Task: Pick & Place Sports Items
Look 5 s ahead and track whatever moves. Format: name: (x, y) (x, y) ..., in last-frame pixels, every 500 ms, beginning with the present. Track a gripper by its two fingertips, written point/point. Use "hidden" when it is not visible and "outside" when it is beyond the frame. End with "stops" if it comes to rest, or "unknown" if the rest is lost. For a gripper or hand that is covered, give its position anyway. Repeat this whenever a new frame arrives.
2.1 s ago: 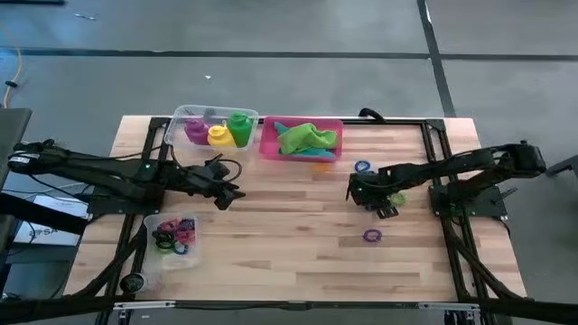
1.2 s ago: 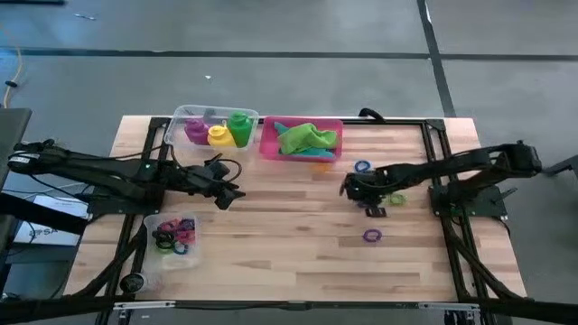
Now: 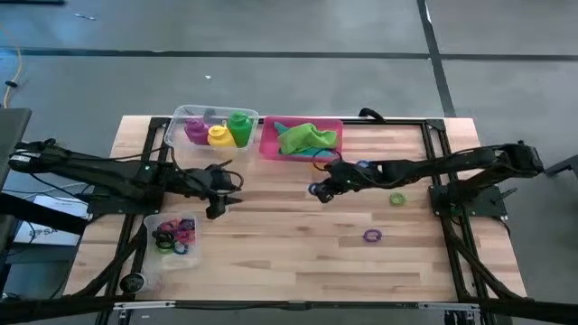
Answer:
blue hair tie: (314, 189) (303, 184) (299, 182) (298, 181) (299, 181) (298, 182) (292, 181) (272, 197) (230, 220) (195, 229) (182, 232)
left gripper: (243, 200)/(241, 189) (263, 202)/(262, 190) (285, 199)/(283, 187) (299, 194)/(296, 185) (299, 188)/(297, 184) (302, 188)/(300, 187) (292, 184)/(290, 182) (272, 199)/(270, 197) (229, 221)/(227, 219) (194, 228)/(193, 226) (181, 233)/(179, 230)
right gripper: (315, 190)/(314, 187) (302, 183)/(301, 180) (298, 179)/(298, 177) (297, 178)/(297, 176) (298, 177)/(298, 175) (297, 177)/(297, 175) (290, 186)/(295, 174) (289, 193)/(294, 179) (292, 198)/(296, 183) (298, 200)/(301, 184) (303, 201)/(306, 185)

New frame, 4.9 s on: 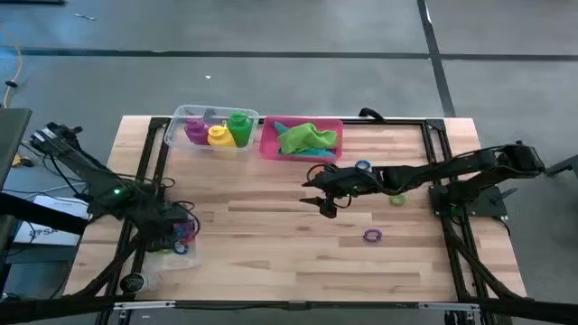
blue hair tie: (182, 231) (185, 237) (188, 242) stops
purple hair tie: (372, 236) (372, 236) (372, 236) (372, 236) (372, 236) hidden hidden hidden (342, 234) (312, 236) (304, 235)
left gripper: (181, 232)/(179, 229) (183, 237)/(182, 233) (185, 242)/(184, 237) (189, 247)/(197, 234) (200, 247)/(210, 234) (223, 229)/(224, 218) (226, 226)/(226, 214) (226, 225)/(226, 213) (229, 221)/(231, 209) (244, 215)/(246, 203) (265, 224)/(269, 214)
right gripper: (299, 200)/(302, 185) (319, 204)/(321, 186) (339, 207)/(340, 188) (366, 226)/(367, 207) (371, 238)/(367, 222) (373, 241)/(368, 229) (373, 238)/(370, 233) (367, 236)/(366, 233) (342, 234)/(341, 231) (313, 235)/(313, 233) (305, 234)/(305, 231)

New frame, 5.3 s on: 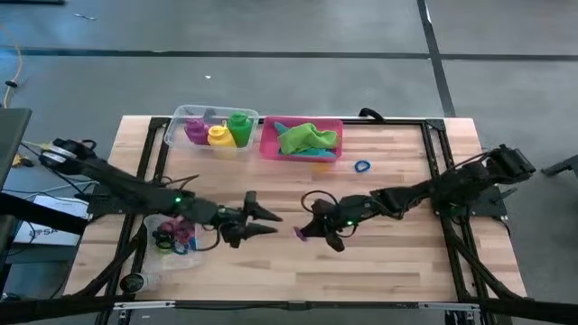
left gripper: (278, 230)/(283, 220) (278, 234)/(287, 223) (282, 238)/(292, 229) (285, 242)/(296, 234) (286, 241)/(297, 232) (287, 240)/(297, 231) (290, 237)/(296, 231) (293, 233)/(295, 232) stops

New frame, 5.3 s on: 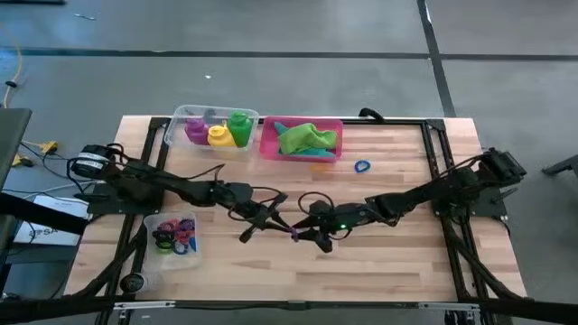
purple hair tie: (294, 234) (282, 232) (240, 231) (209, 231) (193, 232) (184, 233) stops
left gripper: (292, 232)/(294, 230) (278, 229)/(279, 227) (236, 228)/(237, 227) (203, 232)/(207, 228) (186, 237)/(194, 231) (174, 241)/(186, 232) (178, 237)/(191, 226) (210, 214)/(219, 201) (231, 206)/(233, 194) (233, 210)/(235, 198) (233, 211)/(236, 200)
right gripper: (294, 237)/(292, 227) (291, 227)/(294, 217) (293, 224)/(297, 214) (294, 225)/(299, 215) (294, 228)/(299, 218) (300, 227)/(304, 217) (318, 219)/(321, 208) (351, 206)/(355, 194) (365, 205)/(365, 191) (379, 203)/(376, 190) (392, 202)/(390, 193)

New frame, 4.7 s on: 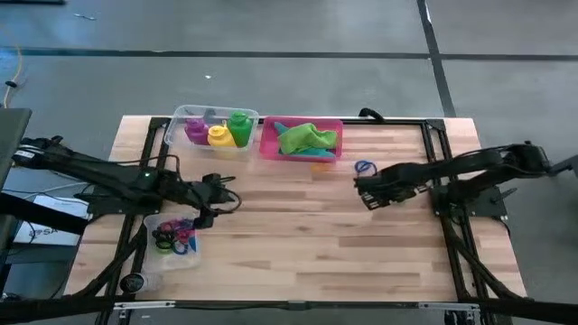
green hair tie: (397, 200) (397, 200) (396, 199) hidden hidden (324, 200) (318, 199) (309, 199) stops
left gripper: (233, 211)/(236, 200) (233, 211)/(236, 200) (233, 211)/(236, 200) (233, 211)/(237, 200) (240, 216)/(243, 204) (246, 221)/(250, 208) (267, 217)/(268, 205) (292, 211)/(291, 198) (302, 210)/(301, 197) (304, 214)/(303, 201) (304, 210)/(304, 202)
right gripper: (385, 202)/(381, 190) (397, 201)/(396, 195) (396, 200)/(396, 197) (380, 198)/(379, 195) (355, 201)/(355, 198) (331, 205)/(331, 202) (316, 205)/(316, 203) (307, 206)/(307, 204) (303, 211)/(303, 209) stops

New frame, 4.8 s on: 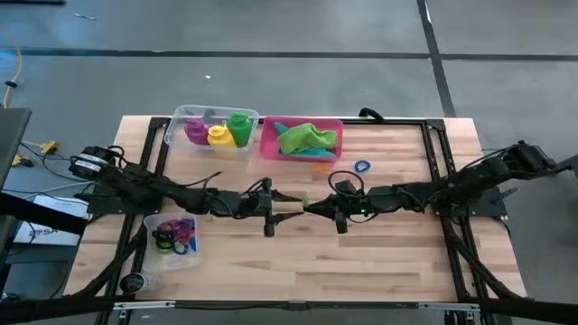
green hair tie: (306, 202) (306, 201) (306, 201) (302, 206) (293, 209) (257, 213) (200, 223) (172, 228) hidden hidden (165, 239)
left gripper: (304, 213)/(303, 200) (304, 205)/(304, 203) (304, 205)/(304, 203) (301, 206)/(301, 204) (292, 207)/(292, 205) (257, 210)/(257, 209) (200, 219)/(201, 218) (170, 229)/(173, 227) (165, 240)/(171, 236) (164, 236)/(176, 230) (163, 234)/(180, 226)
right gripper: (303, 209)/(303, 208) (303, 209)/(303, 208) (303, 209)/(303, 208) (303, 213)/(305, 206) (303, 213)/(305, 203) (303, 212)/(305, 202) (303, 212)/(305, 202) (303, 212)/(305, 202) (307, 210)/(309, 199) (327, 196)/(331, 185) (342, 184)/(348, 174)

